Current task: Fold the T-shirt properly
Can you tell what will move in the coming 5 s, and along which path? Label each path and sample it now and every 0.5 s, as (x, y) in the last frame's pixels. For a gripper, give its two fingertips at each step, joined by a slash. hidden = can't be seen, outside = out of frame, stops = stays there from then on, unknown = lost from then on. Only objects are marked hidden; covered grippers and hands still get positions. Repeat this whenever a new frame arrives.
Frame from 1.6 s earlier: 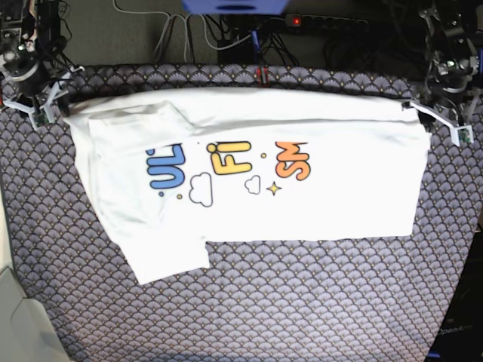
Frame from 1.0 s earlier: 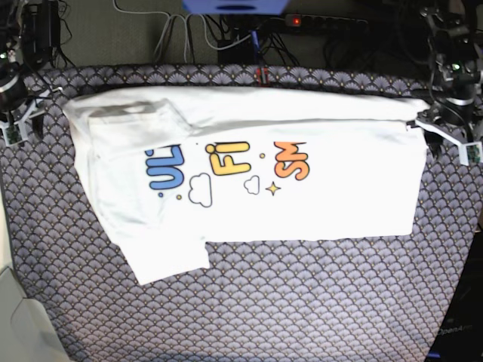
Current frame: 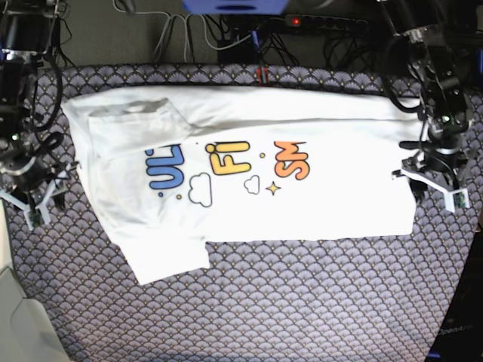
white printed T-shirt: (240, 171) (240, 171) (240, 171) (240, 171) (240, 171) (240, 171) (240, 171) (241, 166) (242, 158) (242, 147) (242, 137)
robot's left gripper: (439, 196)/(416, 201) (441, 215)/(420, 222) (444, 231)/(423, 237) (444, 227)/(423, 233) (433, 222)/(414, 229) (415, 225)/(395, 230) (414, 224)/(397, 230) (408, 226)/(407, 226) (412, 221)/(410, 221) (430, 186)/(429, 186) (429, 173)/(427, 173)
robot's right gripper: (62, 207)/(47, 212) (101, 247)/(80, 255) (121, 242)/(101, 247) (121, 226)/(102, 230) (116, 227)/(114, 228) (116, 225)/(114, 225) (116, 225)/(114, 225) (112, 217)/(110, 218) (103, 216)/(101, 216) (104, 176)/(101, 178) (96, 152)/(93, 153)

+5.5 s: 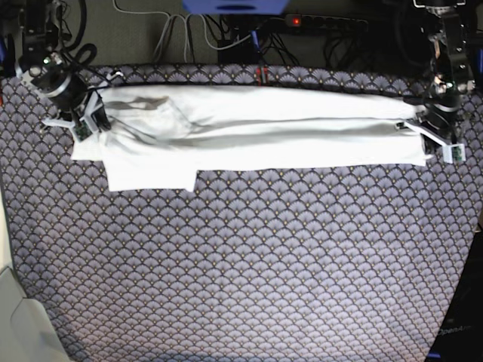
robot's left gripper: (426, 153)/(425, 153) (439, 143)/(413, 147) (444, 149)/(418, 153) (448, 149)/(422, 153) (454, 152)/(428, 157) (452, 149)/(426, 154) (450, 145)/(424, 149) stops
robot's right gripper: (109, 127)/(107, 129) (103, 119)/(94, 124) (88, 133)/(74, 142) (85, 127)/(71, 135) (52, 132)/(38, 139) (111, 178)/(98, 187) (126, 190)/(114, 198) (123, 181)/(111, 188) (128, 174)/(127, 175) (111, 180)/(110, 181) (101, 144)/(100, 145)

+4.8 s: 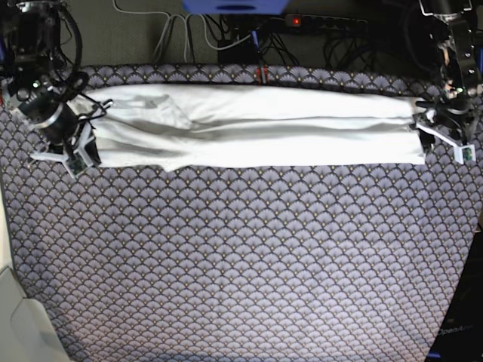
white printed T-shirt: (244, 127) (245, 126) (245, 126) (245, 126) (245, 126) (245, 126) (245, 126) (227, 127) (209, 127) (199, 127) (198, 126)
robot's left gripper: (449, 146)/(424, 151) (450, 146)/(424, 151) (451, 145)/(425, 150) (449, 142)/(423, 147) (440, 152)/(414, 156) (431, 135)/(407, 140) (419, 138)/(415, 139) (391, 165)/(387, 165) (279, 158)/(274, 156) (230, 149)/(226, 147) (233, 151)/(215, 142)
robot's right gripper: (99, 163)/(98, 164) (102, 124)/(101, 125) (100, 117)/(98, 118) stops

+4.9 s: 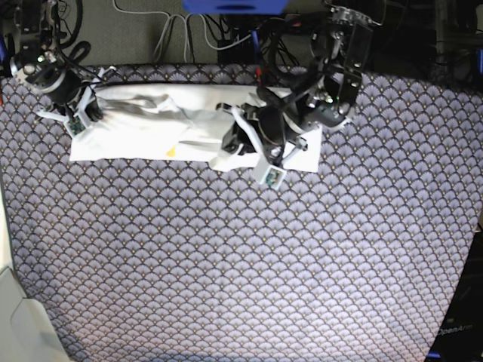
robot's left gripper: (228, 148)/(222, 145) (245, 172)/(209, 153) (316, 174)/(281, 163) (313, 167)/(296, 162) (326, 161)/(301, 154) (326, 158)/(302, 150) (326, 159)/(302, 151) (326, 159)/(302, 151) (329, 160)/(304, 153) (361, 162)/(336, 158) (360, 161)/(335, 157)
robot's right gripper: (101, 116)/(99, 117) (99, 115)/(97, 116) (104, 111)/(86, 124) (96, 119)/(77, 132) (85, 125)/(65, 135) (87, 125)/(65, 134) (88, 121)/(67, 128) (90, 122)/(81, 125) (78, 142)/(77, 142) (88, 136)/(86, 136) (97, 115)/(74, 126)

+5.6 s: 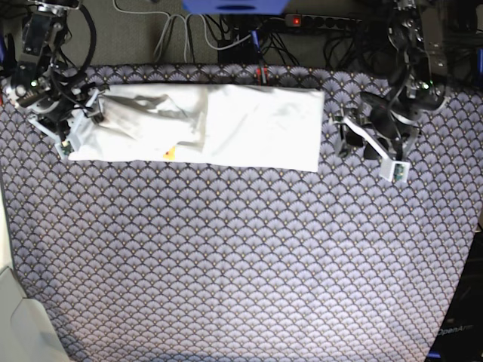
white printed T-shirt: (198, 126) (197, 128) (194, 125) (213, 126) (230, 127) (242, 129) (249, 129) stops
robot's left gripper: (360, 157)/(335, 153) (370, 158)/(344, 155) (387, 154)/(362, 152) (437, 136)/(414, 138) (445, 125)/(423, 128) (446, 119)/(424, 122) (446, 120)/(424, 122) (439, 122)/(416, 120) (439, 112)/(417, 111) (439, 107)/(417, 107) (440, 113)/(418, 113)
robot's right gripper: (100, 117)/(77, 126) (98, 123)/(96, 123) (93, 126)/(91, 127) (133, 121)/(131, 123) (188, 125)/(186, 126) (257, 126)/(255, 128) (276, 128)/(274, 130) (304, 116)/(294, 131) (312, 121)/(299, 146) (234, 136)/(233, 137) (263, 122)/(262, 123)

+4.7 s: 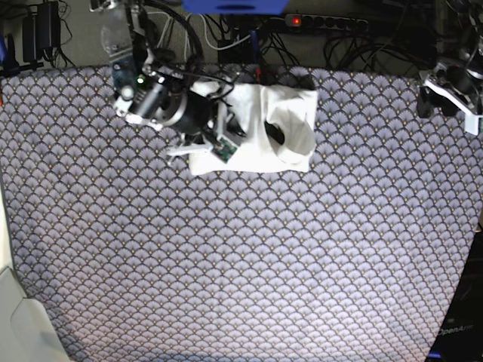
robot's left gripper: (440, 114)/(418, 114) (439, 113)/(418, 113) (439, 113)/(418, 113) (438, 112)/(417, 112) (438, 118)/(417, 118) (435, 115)/(413, 116) (434, 116)/(413, 116) (434, 116)/(412, 116) (429, 114)/(408, 115) (381, 123)/(366, 121) (349, 129)/(348, 129)
robot's right gripper: (242, 135)/(241, 136) (285, 113)/(284, 114) (286, 137)/(286, 138) (294, 151)/(293, 152) (290, 120)/(289, 122) (300, 128)/(299, 129) (248, 154)/(247, 155) (244, 142)/(244, 143) (231, 120)/(230, 121) (218, 133)/(217, 135) (167, 121)/(166, 122)

